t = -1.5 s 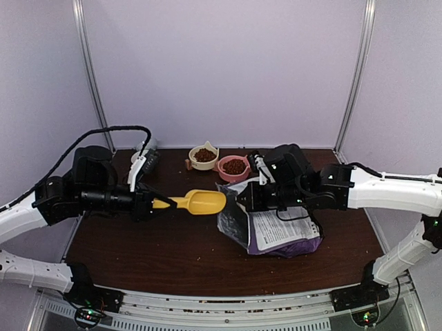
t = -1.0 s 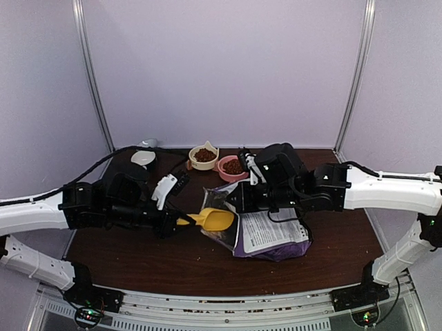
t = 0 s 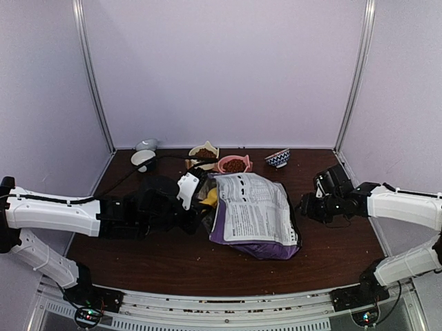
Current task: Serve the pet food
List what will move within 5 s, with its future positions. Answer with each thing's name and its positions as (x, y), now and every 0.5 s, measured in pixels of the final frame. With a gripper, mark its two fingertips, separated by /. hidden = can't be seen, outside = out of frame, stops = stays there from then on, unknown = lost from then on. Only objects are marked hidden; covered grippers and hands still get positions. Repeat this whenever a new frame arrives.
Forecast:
yellow plastic scoop: (213, 198) hidden hidden hidden hidden hidden (250, 234) (246, 238) (241, 234) (241, 229) (242, 226)
purple and white pet food bag: (252, 216) (251, 216) (251, 216) (254, 215) (256, 218) (258, 222) (258, 227) (256, 228) (261, 227) (263, 227) (264, 227)
robot's left gripper: (204, 203)/(210, 207) (205, 203)/(210, 207) (218, 200)/(224, 205) (229, 194)/(234, 199) (242, 217)/(245, 223) (249, 227)/(251, 232) (248, 235)/(249, 239) (239, 237)/(240, 240) (229, 231)/(230, 231) (230, 225)/(232, 225) (230, 223)/(232, 222)
robot's right gripper: (295, 209)/(308, 214) (288, 210)/(296, 213) (282, 210)/(283, 210) (281, 211)/(282, 211) (283, 211)/(283, 211) (283, 212)/(284, 213) (286, 217)/(286, 217) (289, 216)/(290, 216) (295, 212)/(301, 214) (263, 181)/(281, 183) (230, 198)/(242, 196)

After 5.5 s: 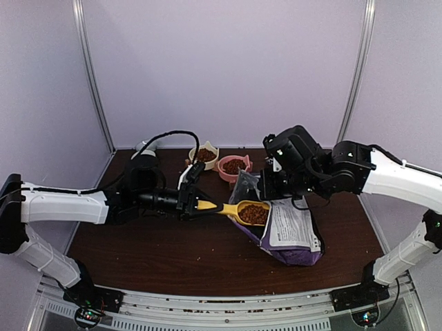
yellow plastic scoop: (241, 211) (242, 206) (239, 202) (234, 194) (217, 172) (196, 152) (185, 145) (182, 140) (186, 148) stops
purple and white pet food bag: (278, 221) (282, 220) (287, 219) (292, 219) (291, 219) (290, 219) (288, 219) (286, 218) stops
robot's left gripper: (221, 209)/(222, 207) (215, 204)/(216, 201) (210, 202)/(210, 198) (205, 197)/(204, 193) (191, 177)/(190, 172) (173, 160)/(172, 155) (170, 153)/(170, 147) (170, 146)/(170, 141) (173, 152)/(175, 148) stops
robot's right gripper: (259, 186)/(260, 186) (267, 182)/(268, 183) (274, 180)/(275, 180) (276, 179)/(277, 180) (277, 179)/(277, 180) (274, 180)/(275, 180) (270, 180)/(271, 180) (267, 177)/(268, 177) stops

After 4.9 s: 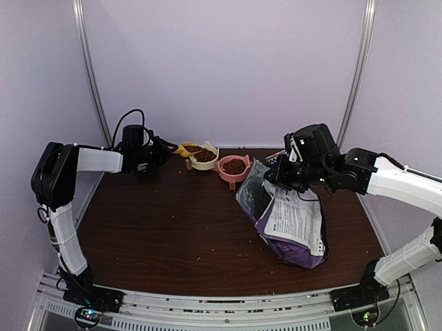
yellow plastic scoop: (185, 150) (185, 150) (184, 149) (187, 147) (185, 148) (182, 150) (184, 143) (188, 136) (196, 159) (205, 190) (212, 217)
purple and white pet food bag: (285, 217) (285, 217) (285, 217) (285, 217) (285, 217) (285, 217) (285, 217) (285, 217) (279, 222) (271, 228) (257, 233)
robot's left gripper: (175, 152)/(177, 148) (175, 151)/(178, 147) (176, 150)/(179, 146) (178, 147)/(181, 143) (179, 146)/(183, 143) (175, 151)/(180, 148) (176, 143)/(181, 141) (181, 135)/(186, 135) (176, 135)/(181, 135) (188, 177)/(190, 179) (193, 216)/(197, 220)
robot's right gripper: (266, 175)/(267, 176) (267, 175)/(267, 175) (267, 174)/(268, 175) (267, 174)/(268, 175) (268, 174)/(268, 174) (267, 174)/(268, 175) (267, 174)/(268, 175) (267, 174)/(268, 175) (267, 175)/(268, 175) (251, 188)/(252, 189) (223, 201)/(224, 201)

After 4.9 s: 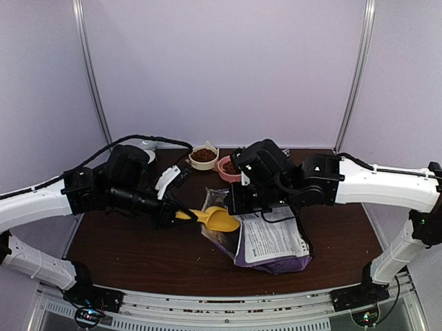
yellow plastic scoop: (213, 219) (203, 205) (210, 199) hidden hidden hidden hidden hidden (235, 250) (228, 242) (226, 234)
purple and white pet food bag: (260, 234) (241, 228) (242, 221) (244, 222) (246, 221) (250, 225) (255, 229) (255, 232) (254, 236) (259, 232) (266, 230)
robot's left gripper: (192, 214)/(195, 218) (197, 210)/(202, 214) (201, 202)/(206, 206) (206, 202)/(212, 207) (217, 200)/(222, 204) (225, 220)/(229, 225) (238, 238)/(240, 243) (239, 245)/(240, 250) (230, 249)/(231, 253) (214, 239)/(216, 241) (212, 230)/(214, 229)
robot's right gripper: (225, 201)/(226, 201) (231, 178)/(254, 181) (285, 210)/(298, 214) (282, 214)/(287, 215) (279, 212)/(280, 213) (279, 212)/(279, 212) (280, 213)/(281, 213) (280, 215)/(281, 216) (284, 216)/(285, 216) (292, 214)/(293, 215) (295, 206)/(304, 208)

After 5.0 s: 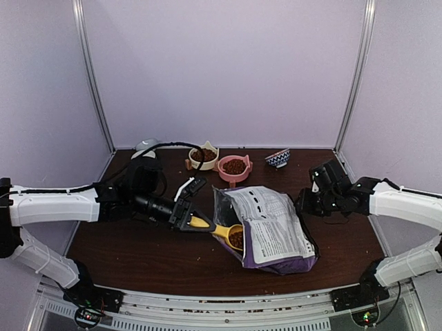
yellow plastic scoop: (227, 233) (228, 230) (228, 226) (230, 219) (230, 208) (226, 202) (213, 182) (206, 172) (208, 157) (211, 151) (212, 156)
purple and white pet food bag: (267, 230) (268, 230) (271, 230) (276, 229) (287, 225) (295, 223) (296, 224) (295, 231) stops
robot's left gripper: (213, 229)/(214, 228) (214, 227)/(216, 225) (211, 225)/(213, 223) (205, 216)/(206, 213) (201, 208)/(202, 204) (197, 203)/(197, 198) (183, 185)/(182, 181) (182, 180)/(182, 176) (191, 166)/(192, 161) (196, 153)/(198, 149) (198, 157)/(201, 154)
robot's right gripper: (294, 203)/(304, 206) (248, 187)/(267, 186) (239, 202)/(242, 201) (256, 192)/(257, 192) (269, 188)/(270, 188) (276, 186)/(277, 186) (283, 188)/(284, 187) (277, 209)/(278, 209) (273, 214)/(273, 213) (264, 214)/(265, 214) (263, 213)/(264, 212)

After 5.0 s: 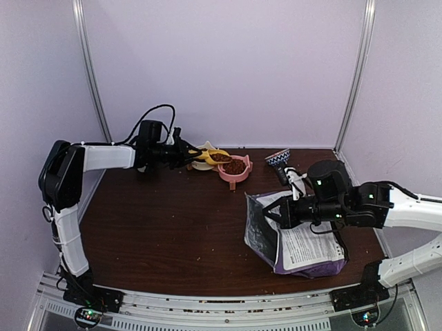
yellow plastic scoop: (212, 157) (211, 159) (213, 155) (216, 148) (217, 148) (201, 165) (192, 198) (198, 202) (197, 210) (195, 209) (190, 210)
purple and white pet food bag: (295, 234) (294, 234) (294, 234) (294, 234) (294, 234) (292, 234) (290, 234) (288, 234) (286, 234) (265, 236) (268, 236)
robot's left gripper: (198, 157)/(201, 153) (198, 158)/(201, 155) (202, 153)/(206, 150) (206, 148)/(210, 147) (208, 146)/(213, 147) (184, 158)/(189, 157) (178, 198)/(182, 197) (179, 204)/(188, 200) (152, 200)/(171, 196) (176, 180)/(187, 195) (208, 188)/(203, 214)
robot's right gripper: (263, 213)/(264, 212) (262, 212)/(263, 212) (261, 213)/(262, 213) (261, 213)/(262, 213) (261, 213)/(262, 213) (260, 210)/(260, 210) (256, 209)/(257, 209) (255, 210)/(255, 209) (255, 205)/(255, 205) (257, 211)/(258, 210) (257, 206)/(258, 206)

